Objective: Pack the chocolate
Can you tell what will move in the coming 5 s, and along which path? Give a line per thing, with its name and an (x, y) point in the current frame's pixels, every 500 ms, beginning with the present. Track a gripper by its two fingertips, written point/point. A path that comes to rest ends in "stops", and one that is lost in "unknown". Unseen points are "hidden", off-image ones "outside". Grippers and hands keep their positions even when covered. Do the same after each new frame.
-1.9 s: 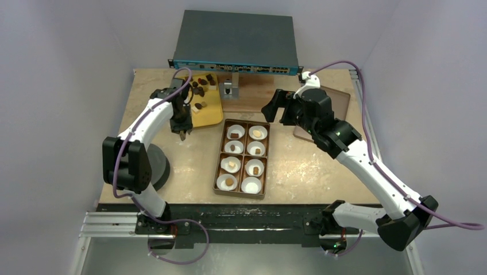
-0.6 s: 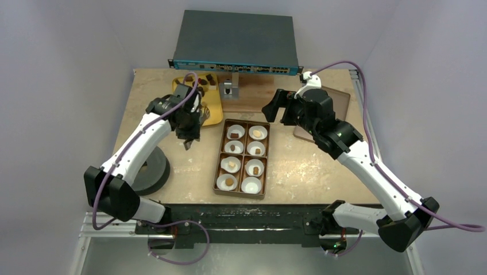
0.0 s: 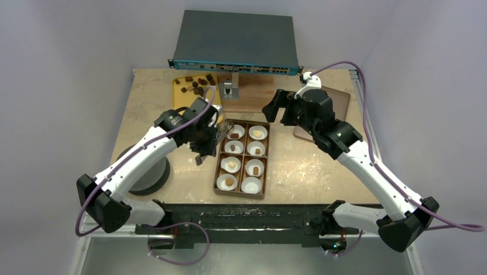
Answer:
metal tongs: (214, 143) (231, 168) (232, 184) (232, 189) (233, 189) (234, 189) (220, 171) (198, 158) (191, 157) (195, 161) (200, 164)
white chocolate piece: (228, 125) (251, 155) (253, 174) (254, 179) (255, 180) (253, 183) stops
robot's left gripper: (209, 153)/(215, 154) (222, 178)/(228, 180) (222, 195)/(228, 199) (222, 198)/(227, 201) (221, 198)/(228, 202) (221, 197)/(229, 202) (214, 184)/(222, 188) (191, 166)/(199, 167) (188, 171)/(195, 171) (192, 173)/(200, 173) (192, 179)/(203, 179)
robot's right gripper: (264, 108)/(286, 110) (265, 108)/(287, 110) (265, 107)/(287, 110) (265, 107)/(287, 110) (265, 108)/(287, 110) (266, 108)/(288, 110) (267, 109)/(289, 111) (267, 111)/(290, 114) (280, 110)/(302, 117) (278, 113)/(297, 123) (288, 120)/(305, 130)

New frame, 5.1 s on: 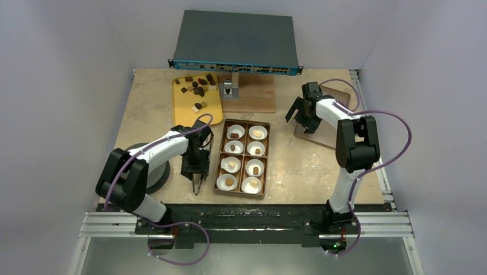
rose-gold box lid: (322, 117) (322, 117) (321, 117) (322, 122) (312, 134) (293, 141) (300, 164) (306, 172) (307, 170) (304, 169) (302, 169)
robot's left gripper: (192, 179)/(205, 179) (188, 173)/(210, 174) (185, 155)/(208, 155) (201, 145)/(222, 144) (220, 140)/(238, 138) (227, 134)/(243, 131) (231, 137)/(246, 134) (223, 147)/(239, 145) (219, 147)/(234, 146) stops
robot's right gripper: (289, 122)/(305, 131) (292, 118)/(305, 125) (298, 121)/(301, 122) (299, 127)/(300, 128) (301, 124)/(302, 125) (295, 110)/(296, 111) (294, 122)/(298, 124) (284, 147)/(301, 153) (279, 160)/(286, 161) (280, 158)/(281, 158) (277, 155)/(283, 156)

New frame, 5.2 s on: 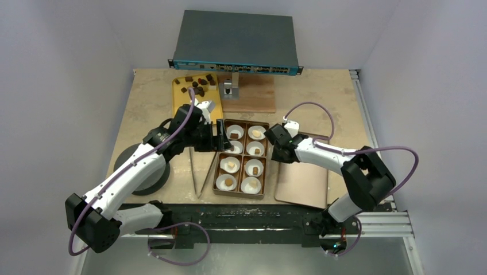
robot's left gripper: (215, 147)/(231, 146) (217, 146)/(233, 145) (217, 140)/(233, 140) (217, 139)/(233, 139) (216, 140)/(232, 140) (216, 140)/(232, 140) (221, 140)/(237, 139) (259, 147)/(272, 151) (277, 149)/(286, 153) (276, 156)/(283, 159) (278, 155)/(279, 156)
robot's right gripper: (277, 157)/(283, 158) (279, 159)/(280, 160) (278, 146)/(279, 146) (275, 148)/(285, 150) (278, 161)/(282, 161) (279, 160)/(281, 160) (275, 143)/(277, 143) (303, 135)/(318, 144) (316, 128)/(331, 139) stops

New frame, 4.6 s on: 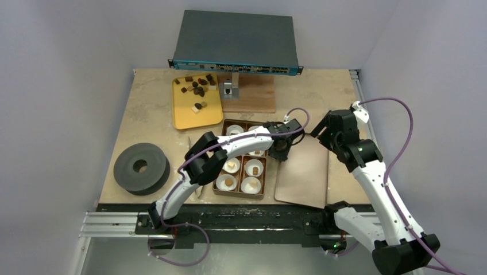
rose-gold box lid: (302, 169) (298, 170) (296, 154) (277, 145) (270, 145) (264, 143) (257, 133) (250, 123) (249, 122) (233, 119) (232, 127)
robot's left gripper: (277, 157)/(282, 159) (277, 154)/(278, 154) (276, 137)/(277, 137) (255, 129)/(256, 129) (245, 131)/(246, 131) (243, 130)/(245, 130) (241, 122)/(257, 130) (245, 135)/(261, 149) (247, 135)/(250, 138) (236, 131)/(239, 133) (215, 135)/(218, 136)
robot's right gripper: (315, 130)/(330, 141) (314, 130)/(329, 141) (311, 133)/(327, 144) (298, 138)/(317, 148) (281, 130)/(298, 137) (281, 126)/(282, 127) (274, 118)/(276, 120) (261, 106)/(263, 108) (263, 109)/(265, 111) (269, 92)/(285, 109) (278, 116)/(293, 123)

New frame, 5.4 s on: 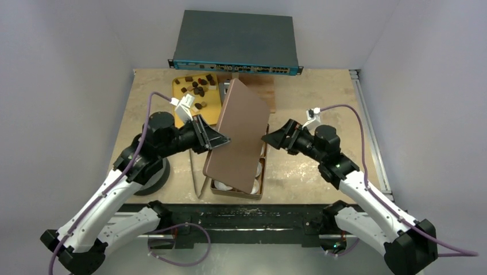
rose-gold box lid: (237, 137) (244, 139) (249, 143) (246, 149) (246, 151) (242, 153) (237, 155) (233, 156) stops
chocolate box with paper cups: (240, 159) (240, 159) (240, 159) (240, 159) (240, 159) (238, 159) (233, 160) stops
robot's left gripper: (228, 139)/(230, 138) (236, 137)/(237, 136) (238, 143)/(239, 141) (236, 147)/(236, 146) (233, 151)/(234, 150) (229, 153)/(231, 151) (219, 156)/(224, 154) (208, 163)/(216, 159) (200, 161)/(210, 158) (197, 151)/(206, 146) (200, 144)/(201, 143)
robot's right gripper: (263, 137)/(275, 141) (260, 138)/(270, 145) (260, 138)/(275, 145) (260, 140)/(276, 147) (259, 140)/(275, 147) (253, 143)/(271, 149) (248, 145)/(267, 150) (247, 147)/(266, 151) (245, 147)/(264, 150) stops

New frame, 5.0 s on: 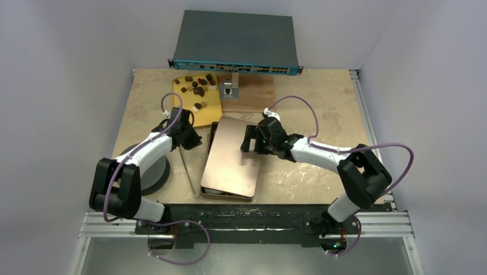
robot's left gripper: (200, 143)/(201, 142) (211, 141)/(212, 140) (217, 138)/(218, 138) (205, 141)/(211, 138) (198, 165)/(211, 158) (201, 176)/(212, 169) (205, 179)/(215, 172) (205, 182)/(214, 176) (206, 181)/(214, 176) stops
robot's right gripper: (242, 147)/(262, 149) (243, 147)/(264, 149) (246, 146)/(267, 147) (248, 150)/(270, 151) (250, 146)/(271, 148) (259, 124)/(278, 133) (257, 120)/(273, 130) (254, 122)/(271, 131) (253, 124)/(270, 134) (249, 129)/(267, 138) (252, 136)/(270, 145)

